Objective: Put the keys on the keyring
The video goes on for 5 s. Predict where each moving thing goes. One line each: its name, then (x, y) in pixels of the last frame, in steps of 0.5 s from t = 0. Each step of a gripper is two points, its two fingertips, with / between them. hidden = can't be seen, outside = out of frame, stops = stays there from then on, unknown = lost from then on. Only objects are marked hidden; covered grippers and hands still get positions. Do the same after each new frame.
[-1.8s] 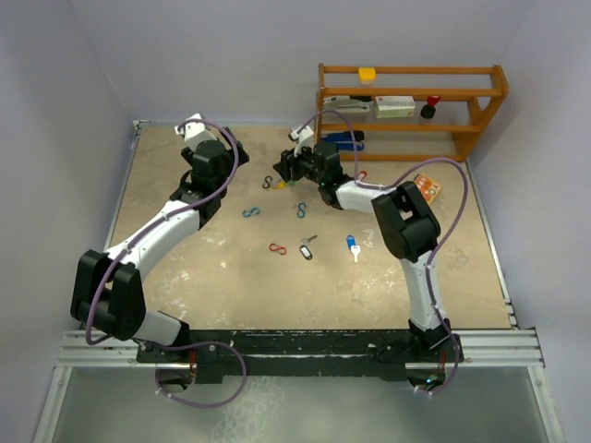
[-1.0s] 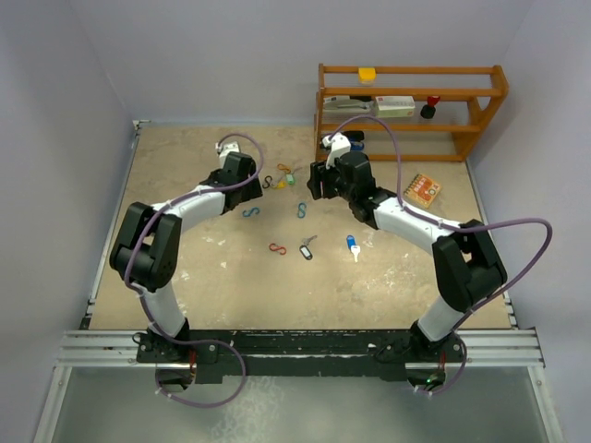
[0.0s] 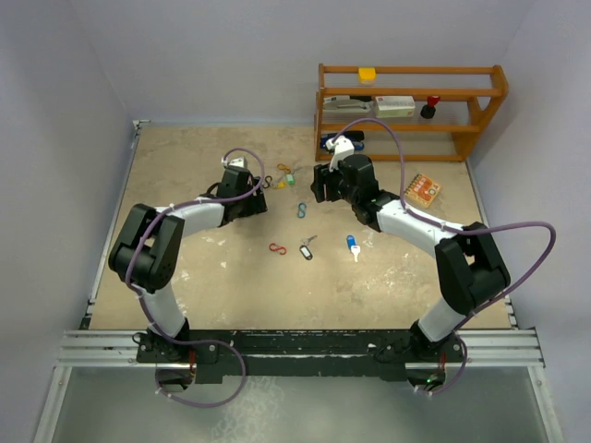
robot's left gripper: (243, 210)/(265, 206) (246, 212)/(267, 208) (255, 214)/(276, 211) (249, 213)/(269, 210) (250, 214)/(271, 214) (251, 211)/(268, 211) (255, 210)/(264, 210) (259, 209)/(260, 209) (262, 193)/(264, 193) (271, 182)/(273, 182) (271, 181)/(272, 181)
robot's right gripper: (312, 186)/(329, 180) (313, 185)/(329, 179) (313, 185)/(330, 179) (314, 185)/(330, 179) (314, 185)/(331, 179) (314, 185)/(331, 179) (314, 184)/(331, 179) (317, 183)/(334, 177) (339, 182)/(357, 181) (354, 184)/(369, 185) (354, 180)/(366, 182)

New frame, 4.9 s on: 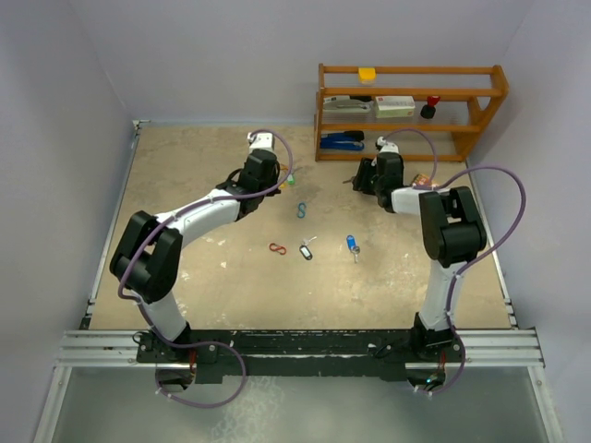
blue S-shaped carabiner: hidden hidden hidden hidden hidden (292, 182) (298, 186) (302, 192) stops
key with red tag: (356, 177) (356, 177) (357, 178) (357, 178) (336, 183) (317, 196) (308, 201) stops
robot's left gripper: (271, 181)/(272, 181) (269, 181)/(271, 180) (269, 181)/(271, 181) (270, 182)/(272, 182) (283, 183)/(284, 183) (290, 183)/(292, 183) (300, 185)/(301, 185) (301, 193)/(302, 193) stops
robot's right gripper: (354, 181)/(366, 183) (353, 177)/(364, 179) (358, 178)/(359, 178) (360, 178)/(360, 178) (335, 177)/(335, 177) (311, 193)/(311, 193) stops

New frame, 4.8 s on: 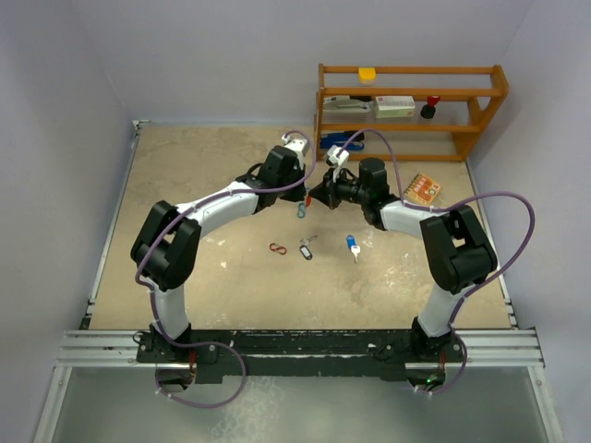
blue S-shaped carabiner: (304, 192) (304, 191) (305, 190) (305, 190) (305, 192) (307, 193) (310, 190) (315, 188) (305, 181) (294, 178) (286, 176)
key with red tag: (308, 198) (309, 198) (309, 198) (310, 197) (310, 197) (311, 197) (313, 193) (317, 189) (307, 178) (291, 175) (276, 176)
robot's left gripper: (305, 193)/(306, 193) (305, 193)/(306, 194) (304, 192)/(306, 192) (305, 192)/(306, 192) (303, 194)/(304, 194) (304, 196)/(305, 196) (301, 193)/(310, 195) (275, 183)/(294, 185) (228, 179)/(253, 170) stops
robot's right gripper: (309, 192)/(309, 192) (309, 192)/(309, 192) (309, 192)/(309, 192) (310, 191)/(310, 191) (311, 190)/(311, 190) (312, 188)/(312, 188) (313, 185)/(313, 185) (315, 182)/(315, 182) (301, 167)/(301, 167) (287, 167)/(287, 167) (287, 170)/(295, 164)

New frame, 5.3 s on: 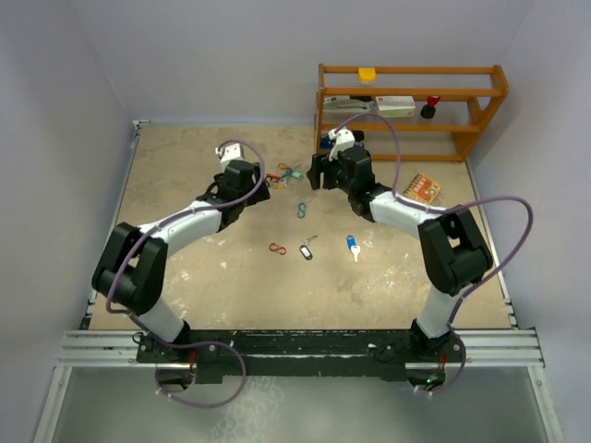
robot's left gripper: (242, 194)/(265, 188) (278, 198)/(300, 197) (285, 211)/(306, 212) (291, 210)/(310, 213) (292, 209)/(305, 211) (300, 208)/(303, 208) (293, 204)/(295, 205) (253, 182)/(254, 182) (257, 192)/(259, 192) (277, 212)/(278, 213) (267, 206)/(269, 206)
robot's right gripper: (308, 174)/(327, 168) (332, 190)/(354, 188) (348, 184)/(371, 184) (353, 186)/(376, 186) (354, 185)/(377, 186) (354, 185)/(377, 186) (345, 189)/(364, 187) (310, 218)/(325, 212) (301, 233)/(315, 229) (323, 207)/(339, 205) (306, 226)/(320, 223)

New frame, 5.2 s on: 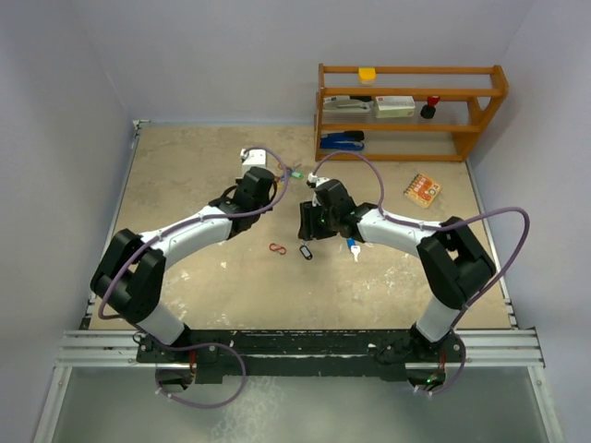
key with black tag: (307, 247) (307, 247) (307, 247) (307, 247) (307, 247) (307, 247) (306, 247) (306, 216) (303, 209) stops
robot's left gripper: (260, 197)/(261, 197) (255, 193)/(256, 193) (254, 193)/(255, 193) (253, 192)/(255, 192) (252, 194)/(254, 194) (252, 194)/(253, 194) (252, 194)/(254, 193) (268, 191)/(269, 191) (287, 193)/(288, 194) (298, 190)/(299, 190) (299, 199)/(300, 199)
robot's right gripper: (300, 235)/(312, 233) (297, 239)/(308, 238) (297, 244)/(308, 243) (297, 244)/(307, 242) (297, 242)/(305, 242) (299, 242)/(303, 241) (301, 240)/(301, 240) (306, 209)/(306, 209) (303, 198)/(303, 198) stops

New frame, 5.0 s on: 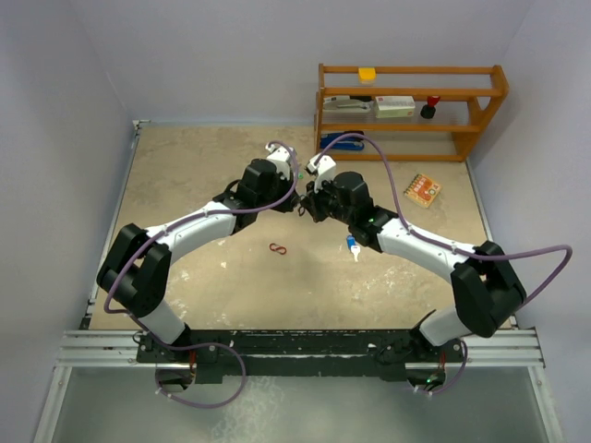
teal S-shaped carabiner: (299, 198) (300, 201) (300, 203) (301, 203) (302, 203) (309, 205) (301, 204) (291, 185) (288, 192) stops
key with black tag: (302, 209) (304, 208) (304, 209) (306, 209) (307, 207) (313, 206) (306, 202) (296, 187) (296, 193) stops
robot's left gripper: (299, 199)/(300, 200) (300, 202)/(302, 202) (300, 204)/(301, 204) (300, 205)/(302, 205) (300, 204)/(302, 204) (282, 192)/(301, 196) (243, 180)/(269, 177) (236, 190)/(262, 185) (235, 196)/(261, 192) (249, 212)/(273, 208) (265, 238)/(289, 239)
robot's right gripper: (301, 201)/(301, 201) (303, 200)/(303, 200) (304, 202)/(304, 202) (305, 201)/(305, 201) (308, 199)/(308, 199) (313, 197)/(313, 197) (306, 196)/(306, 196) (295, 176)/(295, 175) (298, 182)/(311, 176) (322, 205)/(341, 202) (334, 225)/(354, 223)

